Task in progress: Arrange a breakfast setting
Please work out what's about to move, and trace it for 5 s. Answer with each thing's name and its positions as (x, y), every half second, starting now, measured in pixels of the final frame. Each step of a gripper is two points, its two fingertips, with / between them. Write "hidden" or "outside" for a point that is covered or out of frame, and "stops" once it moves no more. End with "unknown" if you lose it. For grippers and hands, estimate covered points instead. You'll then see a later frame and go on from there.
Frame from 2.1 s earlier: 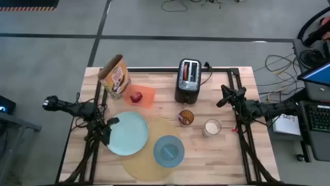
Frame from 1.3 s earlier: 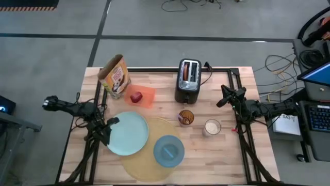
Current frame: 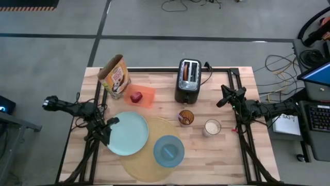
robot's left gripper: (109, 145)/(108, 146) (109, 145)/(108, 146) (100, 141)/(99, 142) (89, 137)/(89, 138) (115, 95)/(114, 97) (126, 102)/(126, 104) (134, 103)/(134, 105) (119, 112)/(119, 113) (110, 106)/(111, 107) (106, 100)/(112, 102) (106, 92)/(115, 93)
robot's right gripper: (222, 86)/(222, 85) (222, 86)/(222, 85) (221, 86)/(222, 85) (220, 86)/(220, 86) (216, 91)/(216, 91) (222, 82)/(222, 82) (219, 78)/(219, 77) stops

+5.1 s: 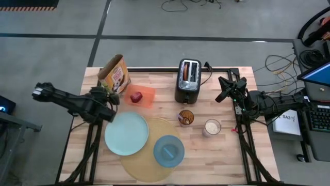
robot's left gripper: (105, 92)/(114, 92) (105, 89)/(114, 88) (109, 86)/(118, 86) (110, 90)/(119, 91) (106, 87)/(115, 86) (106, 85)/(117, 84) (110, 86)/(121, 86) (111, 89)/(121, 89) (111, 88)/(119, 87) (113, 88)/(117, 88) (114, 87)/(117, 87)

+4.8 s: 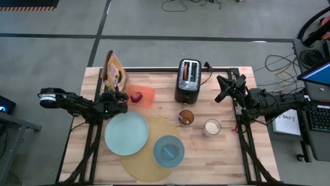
orange panda cereal box: (114, 74) (121, 73) (128, 72) (135, 92) (138, 129) (132, 148) (134, 153) (135, 156) stops
robot's left gripper: (114, 88)/(116, 88) (115, 83)/(117, 83) (120, 75)/(123, 76) (124, 94)/(126, 97) (118, 132)/(119, 135) (118, 147)/(118, 149) (121, 151)/(122, 153) (124, 154)/(125, 155) (124, 152)/(126, 153) (123, 151)/(124, 152) (125, 149)/(126, 150)

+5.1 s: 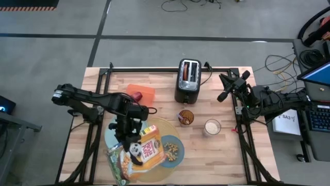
orange panda cereal box: (136, 155) (136, 154) (136, 149) (137, 148) (137, 150) (136, 150) (136, 149) (136, 149) (136, 147) (141, 138) (148, 122)
robot's left gripper: (124, 149)/(126, 151) (125, 148)/(126, 150) (126, 145)/(127, 146) (127, 141)/(128, 143) (126, 144)/(127, 145) (125, 145)/(127, 146) (126, 144)/(127, 145) (124, 143)/(126, 144) (126, 140)/(127, 141) (126, 136)/(127, 137) (133, 121)/(133, 123)

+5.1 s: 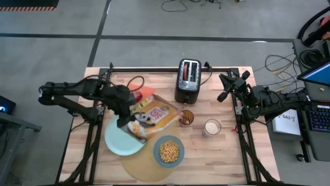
orange panda cereal box: (150, 118) (147, 79) (119, 53) (114, 63) (112, 68) (111, 71) stops
robot's left gripper: (134, 117)/(135, 119) (134, 85)/(135, 87) (113, 69)/(115, 69) (111, 80)/(113, 80) (109, 84)/(112, 84) (110, 86)/(114, 85) (109, 91)/(118, 90) (108, 94)/(117, 94) (110, 97)/(119, 100) (130, 100)/(135, 108) (137, 98)/(141, 106)
robot's right gripper: (218, 75)/(219, 75) (218, 75)/(219, 75) (218, 75)/(219, 75) (218, 75)/(219, 75) (218, 75)/(219, 75) (218, 75)/(219, 75) (218, 75)/(219, 75) (218, 75)/(218, 75) (205, 79)/(205, 78) (189, 78)/(189, 78) (194, 80)/(194, 79)

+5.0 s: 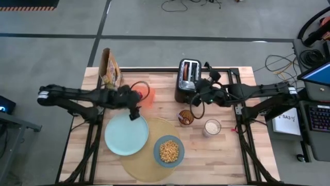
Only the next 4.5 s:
robot's left gripper: (137, 98)/(141, 106) (134, 88)/(138, 94) (133, 88)/(139, 97) (134, 91)/(139, 99) (135, 94)/(139, 100) (136, 90)/(139, 95) (131, 105)/(132, 112) (121, 120)/(121, 127) (122, 121)/(121, 128) (123, 118)/(123, 126)
robot's right gripper: (194, 80)/(194, 79) (201, 80)/(202, 80) (206, 80)/(206, 79) stops

